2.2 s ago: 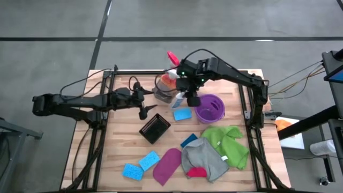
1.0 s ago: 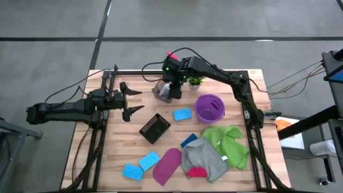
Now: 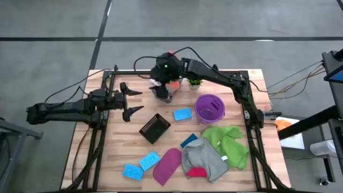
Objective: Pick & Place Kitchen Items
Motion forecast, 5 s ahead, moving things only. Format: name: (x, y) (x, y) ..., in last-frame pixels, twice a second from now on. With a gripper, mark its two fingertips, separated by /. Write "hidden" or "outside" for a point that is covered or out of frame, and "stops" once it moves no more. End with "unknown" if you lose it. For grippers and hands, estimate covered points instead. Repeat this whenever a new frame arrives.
gray cloth: (204, 159) (204, 159) (204, 159) (204, 159) (204, 159) (204, 159) (204, 159) (204, 159) (204, 160) (203, 161) (191, 157)
red cloth: (197, 168) (197, 168) (197, 168) (197, 168) (197, 168) (197, 168) (197, 168) (197, 169) (196, 171) (196, 172) (188, 173)
dark blue sponge: (190, 142) (190, 142) (190, 142) (190, 142) (190, 142) (190, 142) (190, 142) (189, 144) (188, 146) (187, 148) (176, 146)
robot's left gripper: (142, 93)/(144, 106) (140, 93)/(141, 106) (139, 93)/(140, 106) (143, 95)/(145, 107) (151, 98)/(153, 110) stops
robot's right gripper: (150, 88)/(150, 78) (131, 95)/(129, 82) (135, 114)/(134, 100) (157, 122)/(156, 109) (179, 131)/(180, 118) (188, 144)/(187, 133) (190, 151)/(189, 141) (190, 152)/(189, 142) (190, 150)/(190, 149) (185, 153)/(185, 153) (179, 148)/(179, 148)

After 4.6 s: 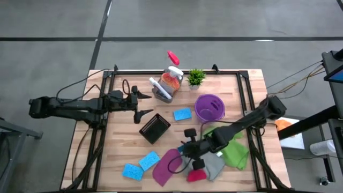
gray cloth: (203, 161) (188, 155) (183, 144) (196, 124) (209, 110) (210, 103) (212, 96) (210, 105) (209, 109) (208, 111) (207, 112)
red cloth: (196, 172) (186, 173) stops
dark blue sponge: (186, 148) (173, 145) (165, 145) stops
robot's right gripper: (183, 151)/(183, 151) (179, 146)/(179, 146) (183, 132)/(183, 132) (200, 111)/(200, 111) (220, 89)/(220, 89) (217, 83)/(217, 83) (220, 76)/(220, 76) (214, 92)/(214, 92) (209, 105)/(209, 105) (207, 113)/(207, 113) (207, 111)/(208, 109)

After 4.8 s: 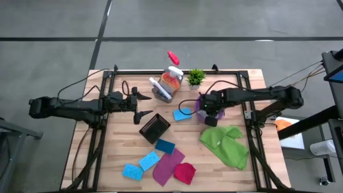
green cloth: (226, 146) (226, 146) (226, 146) (226, 146) (226, 146) (226, 146) (226, 146) (225, 147) (222, 147) (215, 144) (208, 141)
robot's right gripper: (207, 112)/(207, 112) (207, 113)/(209, 105) (207, 105)/(210, 95) (210, 112)/(213, 102) (209, 142)/(209, 131) (221, 157)/(224, 147) (224, 159)/(227, 149) (226, 161)/(227, 155) (219, 159)/(219, 159) (210, 148)/(210, 148) (210, 145)/(210, 145)

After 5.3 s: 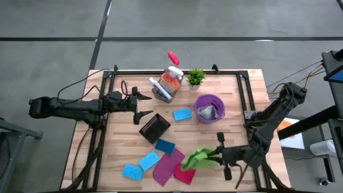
green cloth: (200, 159) (202, 145) (204, 131) (205, 116) (207, 101) (207, 100) (207, 103) (206, 106) stops
robot's right gripper: (203, 158)/(203, 158) (204, 147)/(204, 147) (235, 116)/(235, 116) (239, 99)/(239, 99) (219, 83)/(219, 83) (217, 88)/(217, 88) (211, 107)/(211, 107) (208, 112)/(208, 112) (204, 113)/(205, 108) (206, 112)/(208, 102) (192, 128)/(191, 117)

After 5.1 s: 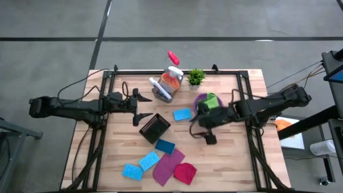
red cloth: (184, 173) (184, 173) (184, 173) (184, 173) (184, 172) (186, 165) (190, 149) (194, 132) (199, 119) (206, 111) (208, 109)
robot's right gripper: (192, 134)/(190, 123) (194, 166)/(192, 155) (194, 180)/(193, 169) (194, 175)/(192, 164) (192, 171)/(192, 169) (190, 165)/(190, 165) (187, 165)/(187, 165) (191, 147)/(191, 147) (209, 107)/(209, 107) (210, 106)/(210, 106) (210, 103)/(210, 103)

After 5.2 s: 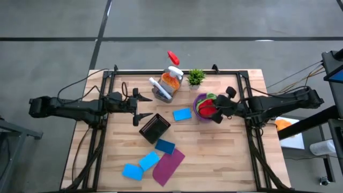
purple cloth: (168, 166) (168, 166) (168, 166) (168, 166) (168, 166) (168, 166) (169, 165) (171, 162) (174, 157) (183, 145) (185, 139)
robot's left gripper: (153, 101)/(153, 114) (153, 101)/(153, 113) (153, 102)/(153, 115) (152, 130)/(147, 143) (159, 147)/(154, 160) (168, 160)/(161, 171) (168, 160)/(163, 172) (168, 160)/(166, 167) (172, 157)/(172, 158) (181, 142)/(181, 143) (184, 136)/(184, 136)
robot's right gripper: (211, 101)/(211, 101) (210, 103)/(216, 94) (204, 106)/(209, 96) (200, 128)/(203, 115) (198, 129)/(201, 116) (198, 129)/(201, 116) (198, 130)/(201, 117) (198, 130)/(201, 117) (198, 132)/(201, 120) (198, 139)/(199, 126) (188, 141)/(189, 129)

